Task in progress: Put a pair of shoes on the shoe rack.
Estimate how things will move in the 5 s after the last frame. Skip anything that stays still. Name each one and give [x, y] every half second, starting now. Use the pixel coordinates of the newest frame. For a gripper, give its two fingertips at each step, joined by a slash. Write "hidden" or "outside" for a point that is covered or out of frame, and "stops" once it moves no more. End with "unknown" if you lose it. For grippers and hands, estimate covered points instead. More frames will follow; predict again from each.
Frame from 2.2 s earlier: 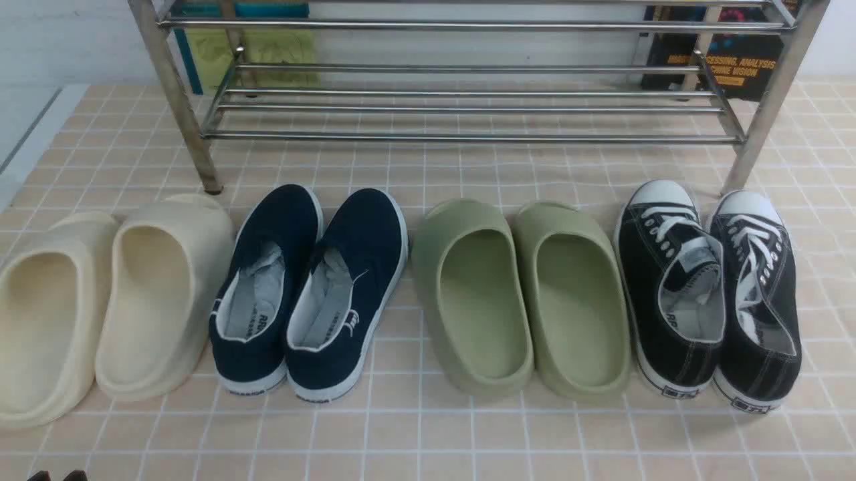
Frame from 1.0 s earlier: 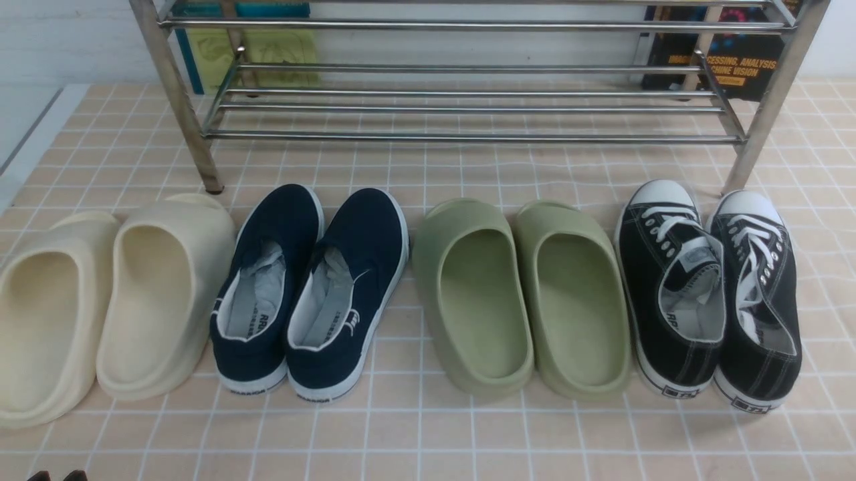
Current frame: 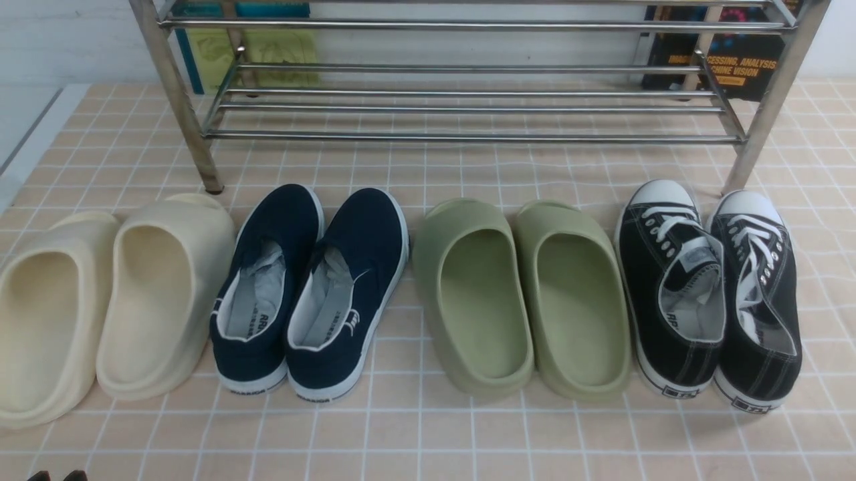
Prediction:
black lace-up sneaker: [671, 287] [671, 287] [671, 287] [671, 287] [671, 287] [668, 252] [663, 207] [595, 107] [586, 103] stops
robot's right gripper: outside outside outside outside [656, 273]/[698, 267] [646, 304]/[647, 304] [647, 214]/[650, 214] [580, 130]/[581, 129] [549, 101]/[558, 99] [590, 53]/[643, 39] [730, 276]/[791, 268]

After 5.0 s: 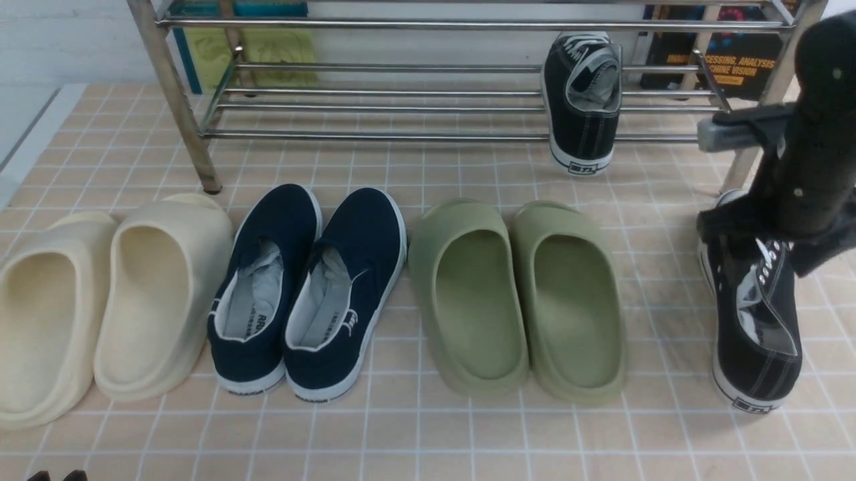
black lace-up sneaker: [753, 301] [753, 301] [732, 178] [699, 129] [681, 114] [678, 109] [675, 104] [675, 100] [685, 102] stops
robot's right gripper: [730, 276]/[791, 268] [733, 320]/[746, 320] [721, 202]/[726, 201] [663, 123]/[667, 123] [648, 122]/[652, 121] [643, 101]/[647, 100] [629, 104]/[649, 98] [659, 100]/[663, 99] [643, 93]/[679, 84] outside outside

